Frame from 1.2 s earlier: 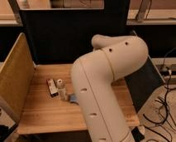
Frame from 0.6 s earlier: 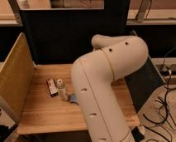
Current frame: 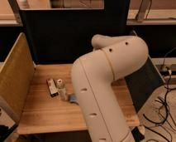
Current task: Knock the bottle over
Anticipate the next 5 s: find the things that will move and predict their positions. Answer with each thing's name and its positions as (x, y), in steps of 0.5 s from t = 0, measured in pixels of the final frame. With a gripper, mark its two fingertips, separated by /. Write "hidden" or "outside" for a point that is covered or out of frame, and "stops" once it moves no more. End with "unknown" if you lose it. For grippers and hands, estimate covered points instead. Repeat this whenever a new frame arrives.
robot's right gripper: (86, 75)/(98, 68) (87, 75)/(97, 69) (90, 73)/(94, 71) (94, 68)/(95, 68) (96, 72)/(97, 71) (92, 83)/(93, 82) (87, 87)/(87, 86) (82, 89)/(83, 88) (74, 93)/(75, 92) (70, 98)/(70, 97) (68, 101)/(68, 100)

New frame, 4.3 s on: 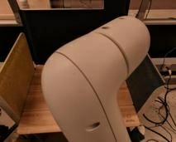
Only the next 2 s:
robot's right gripper: (70, 98)/(70, 97) (70, 98)/(70, 97) (64, 105)/(65, 104) (60, 104)/(60, 103) (61, 91)/(62, 90)

